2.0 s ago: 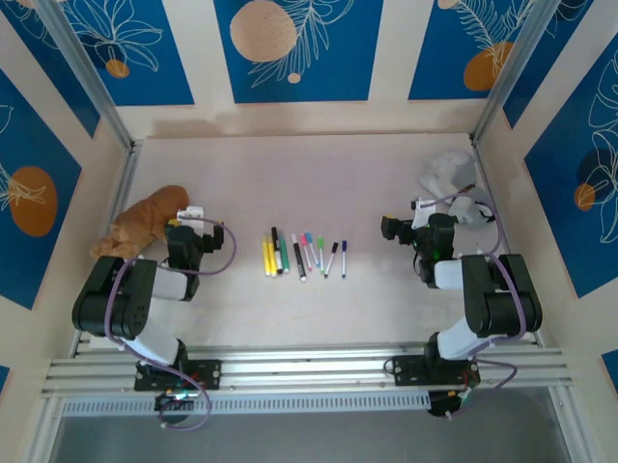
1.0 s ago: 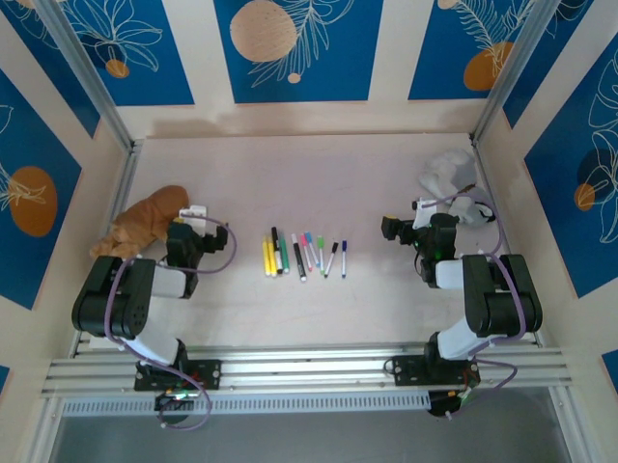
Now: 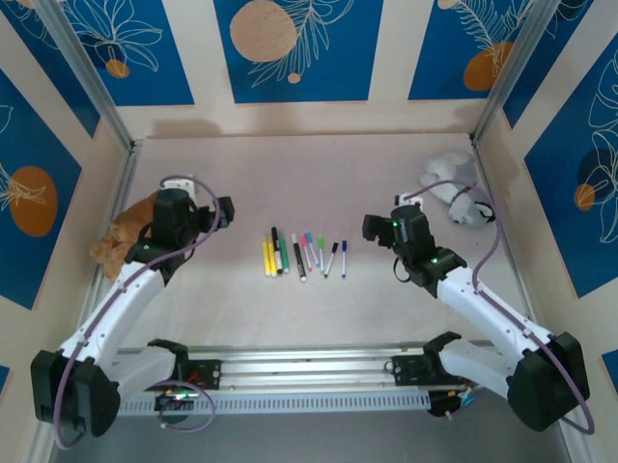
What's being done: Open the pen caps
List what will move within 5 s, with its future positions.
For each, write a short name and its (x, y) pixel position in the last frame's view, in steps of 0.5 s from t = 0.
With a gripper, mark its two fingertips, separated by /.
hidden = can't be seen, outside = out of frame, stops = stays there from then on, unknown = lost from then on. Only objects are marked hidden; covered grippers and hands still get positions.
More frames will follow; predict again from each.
white pen with blue tip: (344, 263) (344, 263) (344, 263) (344, 263) (344, 263) (344, 262) (348, 258) (339, 247) (328, 249) (319, 255) (315, 263)
dark blue pen cap: (345, 246) (345, 246) hidden hidden hidden hidden hidden (333, 222) (325, 227) (314, 234) hidden
robot's left gripper: (191, 207)/(225, 201) (213, 222)/(248, 221) (249, 236)/(280, 236) (259, 239)/(291, 239) (255, 238)/(287, 238) (252, 237)/(285, 237) (255, 239)/(287, 239) (265, 232)/(297, 231) (279, 228)/(299, 227) (293, 230)/(308, 227) (298, 228)/(311, 226)
robot's right gripper: (372, 218)/(406, 222) (351, 255)/(377, 254) (360, 261)/(371, 262) (345, 256)/(352, 256) (340, 261)/(347, 261) (343, 263)/(347, 263) (349, 264)/(350, 264) (339, 246)/(340, 246) (330, 256)/(331, 256) (318, 257)/(318, 257) (307, 255)/(308, 255)

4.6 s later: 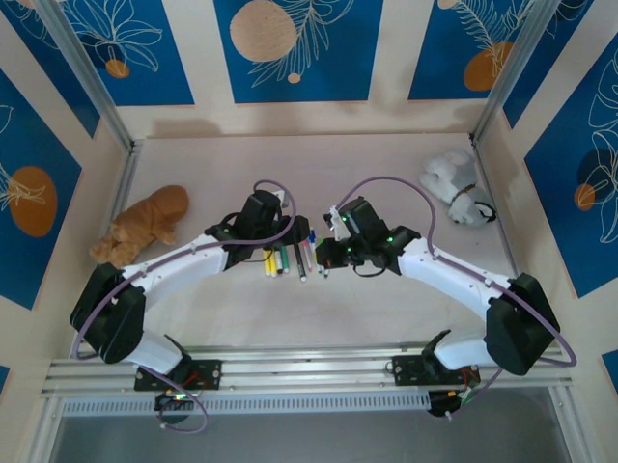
white pen with blue tip: (317, 257) (314, 264) (312, 271) (310, 279) (317, 307) (314, 314) hidden (321, 305) stops
robot's left gripper: (296, 229)/(308, 228) (299, 229)/(312, 226) (306, 227)/(309, 227) (305, 227)/(308, 226) (300, 229)/(303, 229) (263, 249)/(265, 249) (252, 256)/(255, 256) stops
robot's right gripper: (316, 257)/(317, 257) (307, 255)/(308, 255) (305, 250)/(306, 249) (302, 252)/(311, 251) (318, 266)/(325, 264) (317, 323)/(327, 314) (318, 316)/(327, 308) (312, 293)/(323, 286) (322, 297)/(333, 290) (316, 299)/(329, 296) (316, 304)/(328, 303)

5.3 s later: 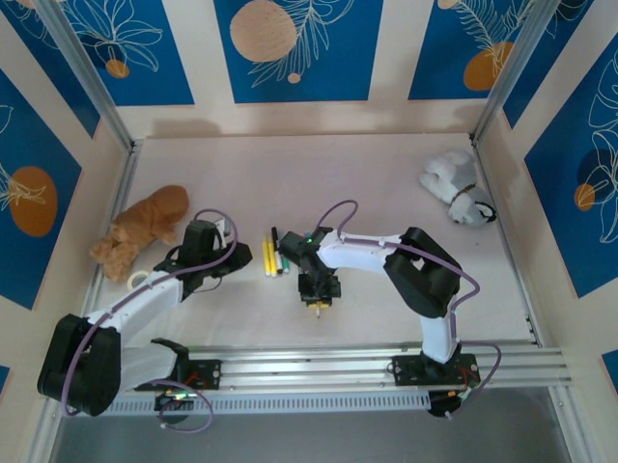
white pen with blue tip: (318, 304) (327, 259) (337, 214) (344, 188) (346, 192) (349, 195) hidden hidden hidden hidden (349, 195)
robot's left gripper: (248, 254)/(250, 253) (248, 253)/(251, 252) (245, 201)/(248, 200) (237, 196)/(240, 196) (232, 202)/(238, 201) (229, 199)/(238, 198) (216, 174)/(234, 171) (208, 198)/(227, 195) (221, 202)/(239, 200) (241, 208)/(258, 208) (246, 209)/(262, 209)
robot's right gripper: (317, 305)/(322, 304) (327, 300)/(327, 300) (344, 202)/(345, 202) (345, 185)/(346, 185) (348, 193)/(349, 193) (342, 191)/(352, 191) (310, 189)/(322, 187) (282, 193)/(295, 189) (328, 224)/(342, 221) (324, 233)/(335, 234) (331, 255)/(338, 256)

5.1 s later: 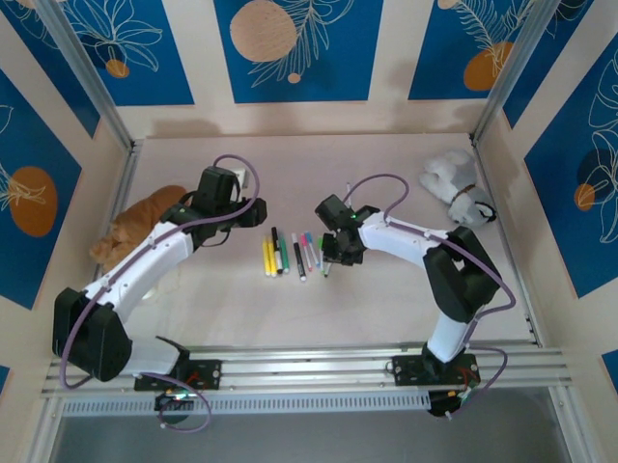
white pen with black tip: (329, 264) (333, 264) (336, 263) (336, 263) (331, 264) (312, 256) (303, 254) (300, 250) (300, 249) (301, 247) (300, 253)
robot's left gripper: (247, 210)/(263, 209) (249, 214)/(264, 213) (250, 217)/(265, 217) (255, 217)/(270, 216) (262, 223)/(276, 222) (275, 224)/(290, 222) (289, 224)/(304, 223) (303, 223)/(306, 223) (306, 221)/(307, 221) (308, 222)/(310, 222) (302, 226)/(304, 225)
robot's right gripper: (331, 258)/(340, 259) (329, 262)/(338, 264) (332, 264)/(337, 265) (334, 264)/(336, 264) (332, 267)/(333, 267) (312, 257)/(312, 257) (303, 255)/(304, 255) (299, 249)/(299, 249) (298, 248)/(301, 248) (296, 248)/(301, 249) (297, 255)/(298, 255)

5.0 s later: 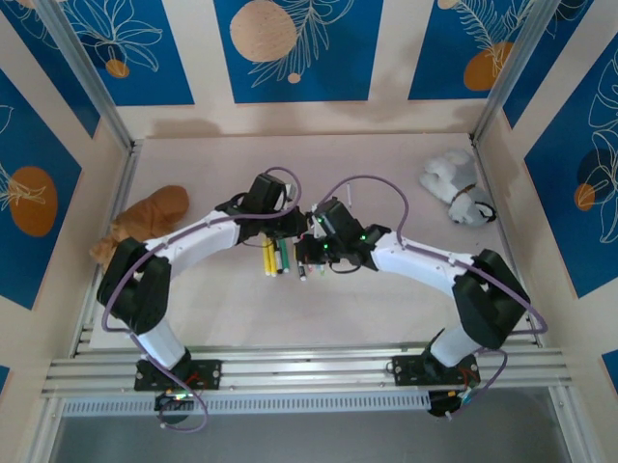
white pen with black tip: (300, 253) hidden (325, 305) (338, 237) hidden hidden (341, 202) stops
robot's left gripper: (302, 226)/(304, 225) (313, 228)/(314, 227) (271, 172)/(273, 172) (273, 179)/(275, 179) (267, 189)/(269, 189) (265, 189)/(267, 189) (263, 192)/(265, 192) (245, 209)/(247, 210) (246, 197)/(248, 197) (238, 197)/(246, 199) (236, 186)/(237, 186)
robot's right gripper: (297, 255)/(298, 255) (309, 255)/(310, 255) (325, 303)/(327, 303) (340, 235)/(341, 235) (331, 194)/(332, 194) (337, 199)/(338, 199) (338, 204)/(349, 203) (325, 208)/(338, 207) (330, 231)/(345, 229) (332, 237)/(347, 236) (329, 249)/(342, 247)

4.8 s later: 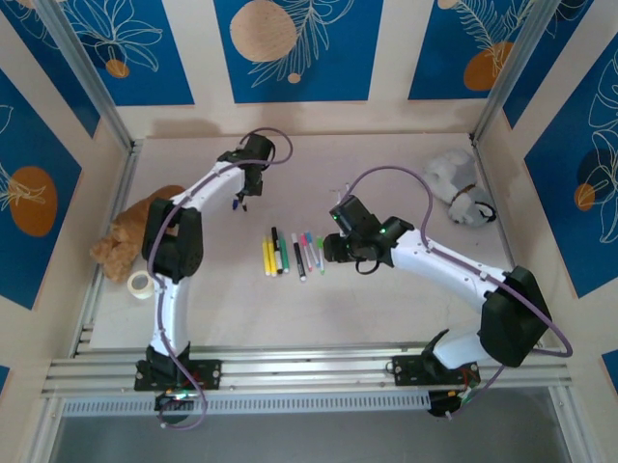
black pen cap: (244, 207) hidden hidden (244, 207) hidden (244, 207) (248, 221) hidden hidden hidden hidden
robot's left gripper: (235, 185)/(242, 187) (238, 220)/(238, 220) (253, 212)/(253, 212) (252, 202)/(252, 202) (245, 215)/(245, 215) (243, 196)/(243, 196) (236, 211)/(236, 211) (234, 224)/(248, 223) (251, 225)/(262, 221) (246, 232)/(255, 228) (252, 214)/(253, 214)

